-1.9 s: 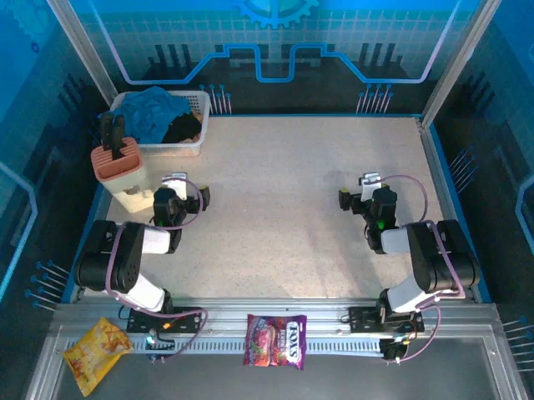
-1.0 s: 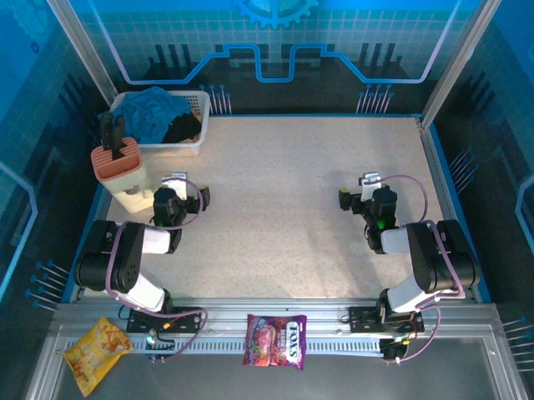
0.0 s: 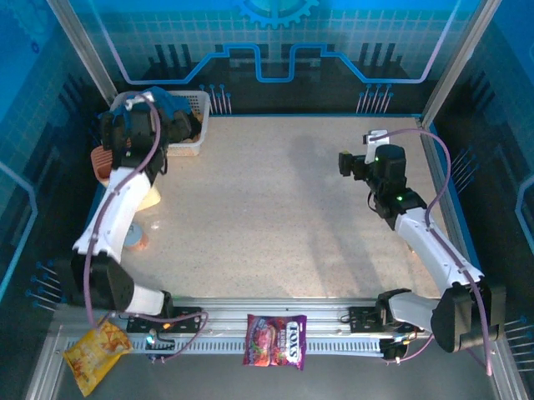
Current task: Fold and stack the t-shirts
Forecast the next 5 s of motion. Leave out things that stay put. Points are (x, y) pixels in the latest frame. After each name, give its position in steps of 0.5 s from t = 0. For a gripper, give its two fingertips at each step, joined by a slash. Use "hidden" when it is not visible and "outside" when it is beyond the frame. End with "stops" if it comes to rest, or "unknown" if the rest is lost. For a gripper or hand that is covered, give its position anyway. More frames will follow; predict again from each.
blue t-shirt: (149, 114) (149, 114) (149, 114) (149, 114) (149, 112) (165, 104) (204, 126) (250, 166) (275, 197) (278, 201) (278, 201)
robot's left gripper: (146, 129)/(177, 118) (167, 112)/(186, 105) (162, 111)/(176, 104) (168, 119)/(182, 111) (171, 102)/(171, 102) (180, 46)/(180, 45) (252, 116)/(252, 116) (310, 189)/(311, 189) (307, 217)/(333, 227) (228, 205)/(252, 200) (221, 209)/(236, 201)
robot's right gripper: (347, 153)/(379, 151) (343, 168)/(372, 165) (343, 175)/(371, 171) (342, 179)/(369, 175) (340, 181)/(365, 178) (341, 181)/(366, 176) (342, 179)/(368, 175) (344, 179)/(370, 176) (344, 179)/(371, 176) (285, 179)/(306, 173) (281, 194)/(298, 189)

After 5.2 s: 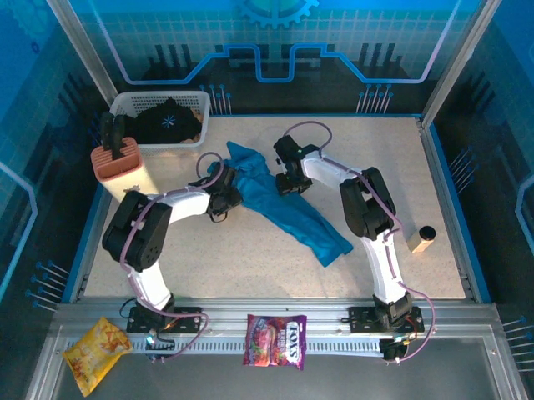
blue t-shirt: (278, 201) (295, 202) (329, 203) (329, 203) (329, 203) (329, 203) (329, 203) (329, 203) (330, 203) stops
robot's left gripper: (225, 205)/(235, 198) (237, 187)/(237, 187) (249, 167)/(254, 166) (305, 212)/(313, 212) (291, 221)/(303, 220) (292, 221)/(308, 218) (292, 220)/(309, 218) (292, 221)/(303, 221) (293, 219)/(304, 219) (316, 220)/(335, 218) (334, 217)/(334, 217)
robot's right gripper: (284, 192)/(295, 189) (306, 189)/(306, 189) (356, 191)/(357, 191) (360, 190)/(360, 190) (361, 190)/(362, 190) (360, 190)/(361, 190) (358, 190)/(359, 190) (357, 190)/(358, 191) (360, 187)/(361, 187) (365, 185)/(366, 185) (366, 186)/(367, 187)

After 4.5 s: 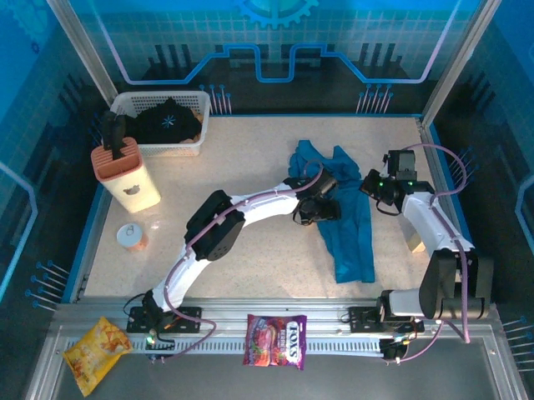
blue t-shirt: (336, 205) (333, 204) (327, 203) (311, 199) (295, 195) (288, 194) (295, 202) (299, 215) (299, 209) (300, 202) (300, 202)
robot's left gripper: (316, 220)/(335, 218) (334, 217)/(334, 217) (282, 197)/(283, 197) (232, 185)/(251, 188) (245, 213)/(275, 219) (264, 236)/(265, 236) (205, 215)/(207, 215) (193, 222)/(195, 222) (198, 218)/(200, 218) (195, 218)/(221, 218) (276, 200)/(306, 212)
robot's right gripper: (365, 185)/(365, 185) (366, 186)/(367, 187) (377, 188)/(378, 189) (358, 215)/(358, 215) (307, 185)/(324, 189) (320, 194)/(321, 195) (363, 199)/(364, 199) (351, 206)/(352, 207) (346, 176)/(347, 177) (344, 155)/(345, 156) (340, 157)/(340, 158)

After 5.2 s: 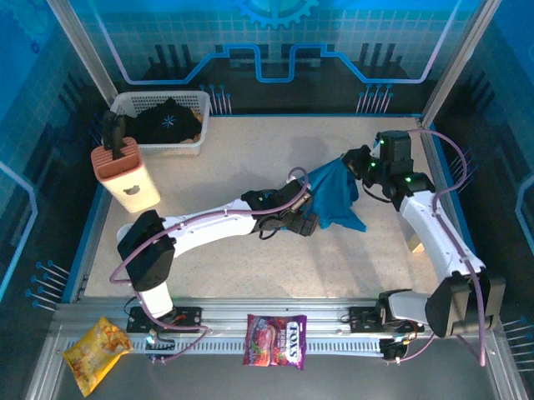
blue t-shirt: (300, 202) (300, 202) (300, 203) (295, 205) (288, 207) (287, 210) (285, 212) (284, 212) (284, 212) (287, 181) (310, 183)
robot's left gripper: (282, 208)/(309, 221) (333, 216)/(359, 232) (344, 205)/(353, 210) (317, 213)/(317, 213) (308, 217)/(308, 217) (300, 211)/(300, 211) (288, 211)/(288, 212) (285, 213)/(285, 213) (284, 212)/(284, 212) (274, 207)/(274, 207) (347, 239)/(347, 239)
robot's right gripper: (343, 158)/(344, 159) (347, 161)/(348, 162) (348, 166)/(349, 167) (346, 168)/(347, 169) (340, 172)/(341, 173) (341, 189)/(358, 201) (340, 204)/(355, 214) (341, 201)/(352, 207) (342, 202)/(346, 204) (335, 120)/(336, 121) (325, 124)/(326, 124)

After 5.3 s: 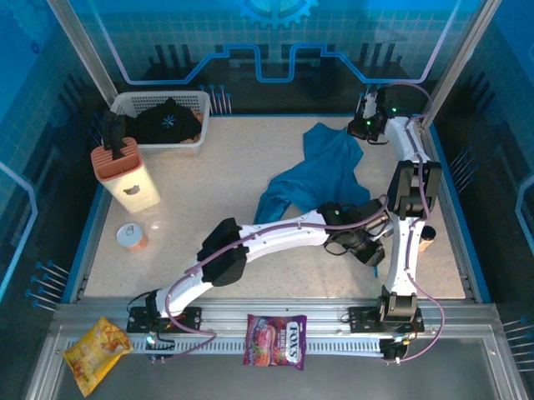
blue t-shirt: (327, 190) (329, 191) (330, 192) (330, 192) (328, 191) (322, 190) (311, 190) (300, 191) stops
robot's left gripper: (372, 255)/(377, 260) (354, 242)/(375, 265) (256, 204)/(285, 211) (249, 226)/(269, 222) (265, 224)/(265, 224) (232, 182)/(233, 182) (212, 165)/(242, 166) (210, 205)/(230, 203) (207, 204)/(226, 200) (203, 188)/(215, 185) (201, 193)/(215, 190)
robot's right gripper: (346, 133)/(346, 133) (340, 127)/(353, 131) (351, 125)/(371, 133) (330, 204)/(347, 209) (335, 229)/(345, 231) (353, 228)/(354, 228) (354, 228)/(359, 230) (287, 222)/(301, 219) (251, 208)/(263, 203) (256, 206)/(256, 206) (267, 215)/(267, 215)

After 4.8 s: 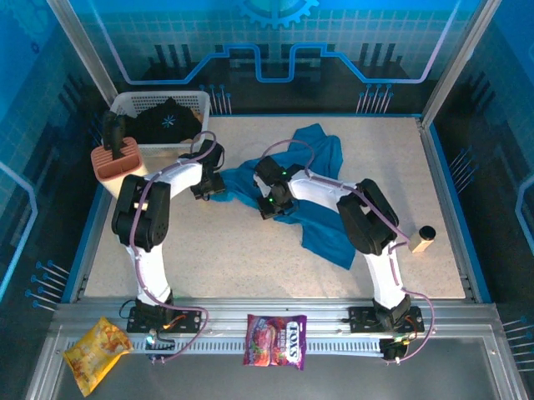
blue t-shirt: (299, 192) (301, 196) (304, 198) (304, 198) (304, 198) (304, 198) (303, 199) (302, 200) (303, 205) (311, 210) (317, 212)
robot's left gripper: (203, 193)/(215, 190) (196, 189)/(216, 184) (203, 194)/(218, 190) (196, 189)/(213, 185) (202, 209)/(216, 206) (211, 197)/(211, 197) (210, 181)/(210, 181) (213, 174)/(213, 174) (221, 179)/(222, 179) (270, 252)/(271, 252) (270, 243)/(297, 249)
robot's right gripper: (266, 215)/(267, 215) (274, 221)/(274, 221) (278, 223)/(278, 223) (277, 223)/(278, 223) (277, 223)/(278, 223) (275, 222)/(276, 222) (286, 217)/(287, 217) (299, 204)/(299, 203) (298, 239)/(298, 239) (328, 232)/(328, 232) (342, 224)/(356, 225)

